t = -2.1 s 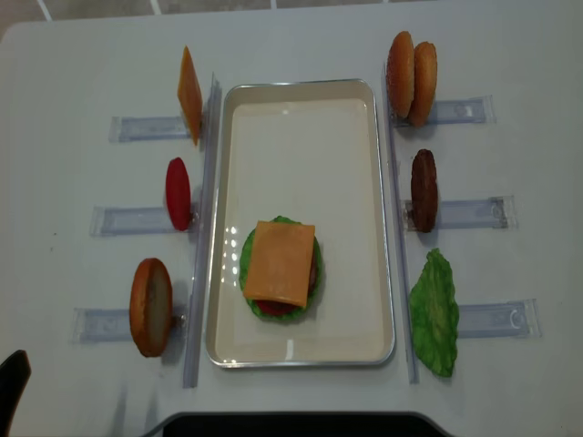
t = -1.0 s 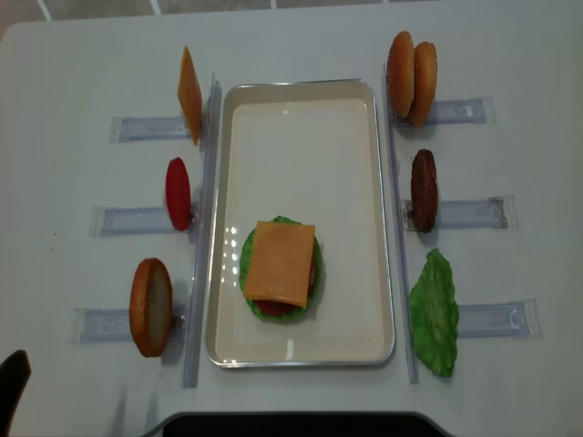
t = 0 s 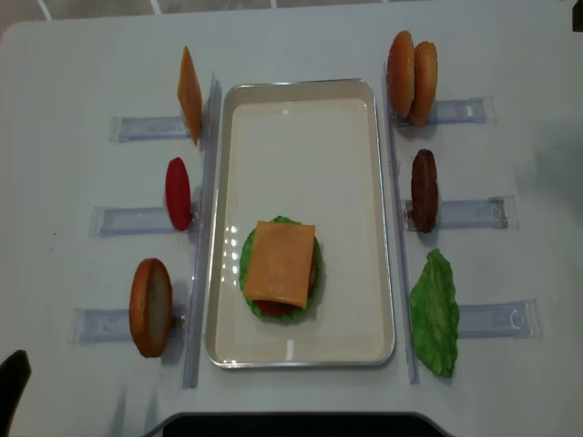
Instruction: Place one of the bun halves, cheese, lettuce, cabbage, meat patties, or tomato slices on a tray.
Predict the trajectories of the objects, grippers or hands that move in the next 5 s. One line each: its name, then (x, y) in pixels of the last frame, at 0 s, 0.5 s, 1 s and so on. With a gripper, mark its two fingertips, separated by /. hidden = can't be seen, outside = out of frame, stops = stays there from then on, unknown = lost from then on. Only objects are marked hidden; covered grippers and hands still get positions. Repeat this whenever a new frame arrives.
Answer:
sesame top bun half: (401, 74) (401, 74) (401, 74) (401, 74) (401, 74) (401, 74) (401, 74) (400, 74) (400, 73) (415, 26) (438, 24)
right gripper: (576, 31)/(581, 25) (524, 23)/(557, 16) (435, 18)/(481, 8) (388, 34)/(434, 27) (382, 53)/(428, 48) (380, 62)/(425, 57) (378, 71)/(422, 66) (385, 73)/(415, 68) (391, 71)/(411, 67) (408, 27)/(428, 24) (430, 13)/(452, 9)

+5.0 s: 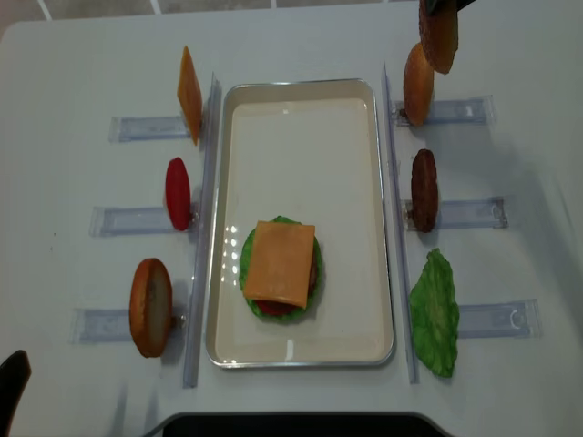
sesame top bun half: (438, 24) (443, 157) (407, 302) (345, 317) (312, 286) (280, 257) (276, 255) (276, 266) (276, 267) (274, 266) (273, 259)
right gripper: (430, 13)/(452, 9) (410, 134)/(446, 136) (392, 302)/(422, 305) (341, 314)/(364, 323) (312, 278)/(330, 287) (283, 244)/(298, 252) (278, 241)/(293, 250) (277, 251)/(292, 259) (276, 251)/(293, 259) (269, 239)/(300, 253) (278, 223)/(302, 233)

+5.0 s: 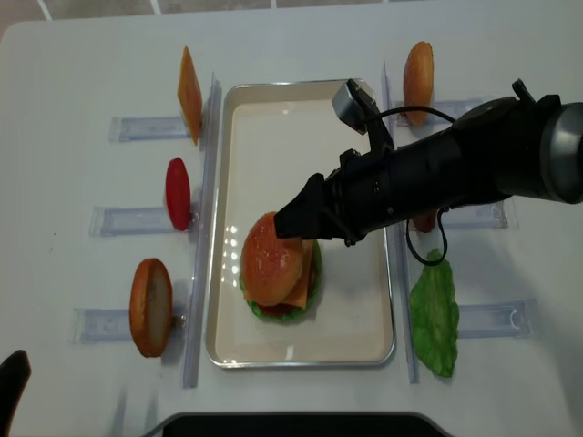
right gripper: (275, 225)/(298, 235) (317, 199)/(351, 205) (475, 122)/(486, 162) outside outside outside outside outside outside outside outside

